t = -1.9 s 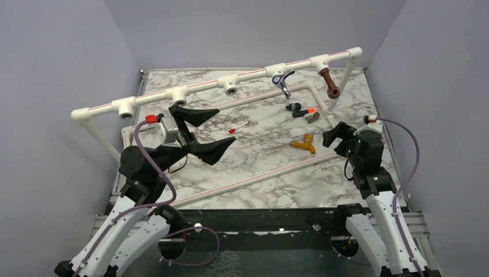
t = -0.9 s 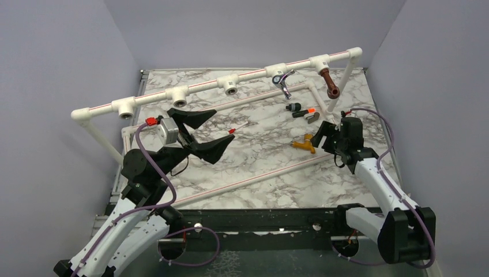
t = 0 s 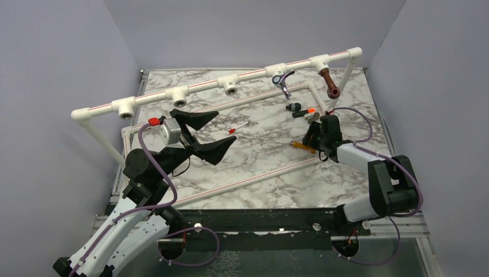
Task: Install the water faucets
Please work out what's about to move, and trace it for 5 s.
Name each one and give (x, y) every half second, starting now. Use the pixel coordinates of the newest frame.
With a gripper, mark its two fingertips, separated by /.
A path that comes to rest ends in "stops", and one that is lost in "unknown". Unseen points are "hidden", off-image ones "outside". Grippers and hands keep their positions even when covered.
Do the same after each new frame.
orange faucet: (305, 144) (303, 143) (301, 139) (294, 143) (278, 157) (261, 157) (244, 157) (243, 157) (242, 156) (244, 157) (248, 160)
robot's left gripper: (220, 112)/(236, 135) (219, 112)/(236, 134) (223, 116)/(239, 136) (227, 130)/(241, 146) (229, 147)/(244, 156) (230, 161)/(244, 164) (232, 165)/(244, 165) (235, 163)/(242, 162) (239, 164)/(243, 164) (241, 165)/(244, 165) (242, 167)/(245, 168)
robot's right gripper: (304, 139)/(316, 143) (303, 138)/(308, 140) (301, 132)/(308, 134) (294, 137)/(300, 138) (276, 150)/(282, 150) (257, 150)/(263, 150) (243, 151)/(250, 150) (241, 151)/(247, 150) (240, 150)/(246, 149) (241, 151)/(248, 150) (247, 151)/(261, 147)

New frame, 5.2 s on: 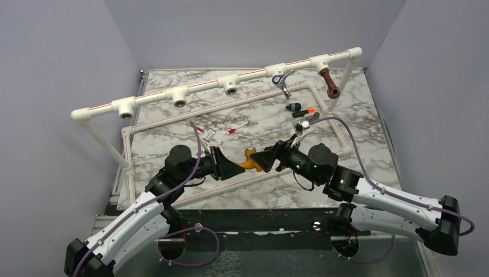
orange faucet: (249, 161) (251, 163) (250, 165) (250, 164) (251, 164) (250, 163) (250, 163) (251, 161) (255, 157) (261, 133) (257, 115)
robot's left gripper: (243, 168)/(245, 169) (244, 171)/(245, 173) (243, 170)/(242, 174) (243, 170)/(243, 174) (243, 169)/(243, 173) (243, 169)/(243, 173) (243, 169)/(243, 173) (243, 169)/(243, 173) (237, 149)/(244, 166) (213, 117)/(233, 129) (180, 81)/(210, 87)
robot's right gripper: (251, 153)/(264, 148) (255, 173)/(259, 160) (249, 178)/(249, 168) (249, 177)/(249, 169) (248, 175)/(248, 170) (250, 175)/(250, 168) (250, 174)/(250, 167) (250, 170)/(250, 167) (257, 164)/(258, 161) (266, 137)/(269, 135) (255, 122)/(259, 120)

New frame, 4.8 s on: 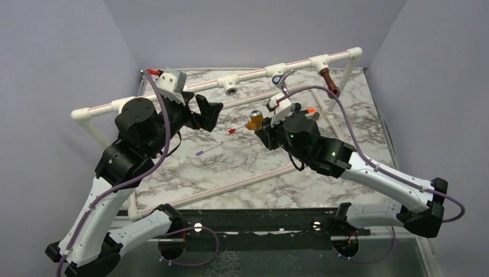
orange faucet: (256, 122) (259, 105) (280, 91) (297, 90) (294, 99) (291, 108) (296, 109) (293, 105) (290, 101) (287, 99) (284, 99)
white pipe frame: (219, 122) (219, 122) (237, 115) (253, 110) (254, 111) (257, 115) stops
chrome faucet: (283, 82) (283, 82) (301, 73) (320, 67) (322, 67) (325, 70) stops
brown faucet: (330, 84) (330, 84) (346, 73) (363, 67) stops
robot's left gripper: (196, 93)/(222, 103) (158, 71)/(192, 71) (152, 72)/(184, 70) (156, 67)/(185, 67) (154, 68)/(182, 67) (163, 78)/(190, 79) (165, 79)/(192, 76) (165, 77)/(192, 71) (165, 78)/(190, 68) stops
robot's right gripper: (258, 129)/(261, 127) (261, 111)/(265, 109) (279, 99)/(282, 97) (295, 96)/(299, 95) (294, 104)/(298, 103) (292, 114)/(294, 112) (296, 115)/(299, 113) (294, 108)/(298, 106) (283, 108)/(287, 105) (286, 103)/(290, 101) (283, 103)/(287, 101)

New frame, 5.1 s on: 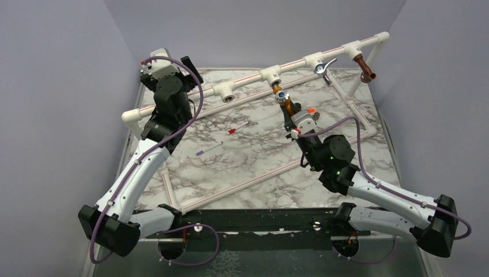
orange faucet: (283, 99) (283, 97) (282, 97) (282, 97) (282, 97) (282, 96) (283, 94) (285, 91) stops
robot's right gripper: (283, 103)/(287, 101) (283, 101)/(287, 99) (283, 101)/(287, 98) (283, 100)/(288, 98) (282, 101)/(287, 98) (282, 99)/(286, 96) (283, 98)/(287, 95) (283, 95)/(288, 94) (283, 94)/(287, 94) stops

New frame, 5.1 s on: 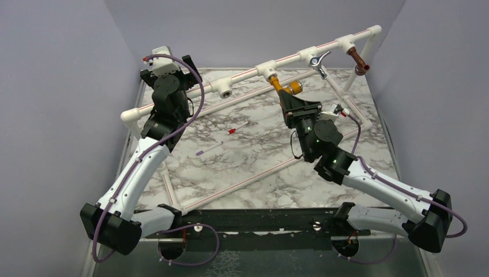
robot's right gripper: (281, 92)/(281, 95) (281, 92)/(280, 96) (282, 93)/(280, 96) (282, 91)/(277, 102) (284, 94)/(279, 108) (298, 98)/(296, 110) (302, 111)/(316, 109) (297, 122)/(317, 106) (290, 118)/(304, 101) (283, 106)/(292, 94) (282, 99)/(287, 93)

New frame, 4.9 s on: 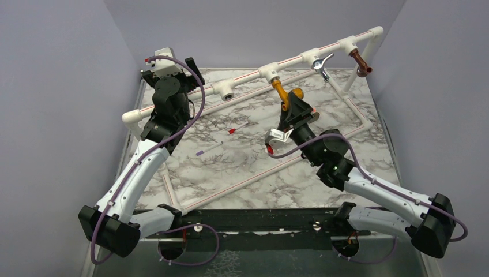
robot's right gripper: (282, 101)/(288, 93) (284, 96)/(288, 93) (282, 97)/(287, 93) (280, 97)/(286, 94) (281, 95)/(286, 94) (281, 94)/(282, 96) (283, 93)/(282, 97) (284, 93)/(282, 97) (286, 89)/(283, 102) (296, 92)/(295, 106) (305, 103)/(313, 112)

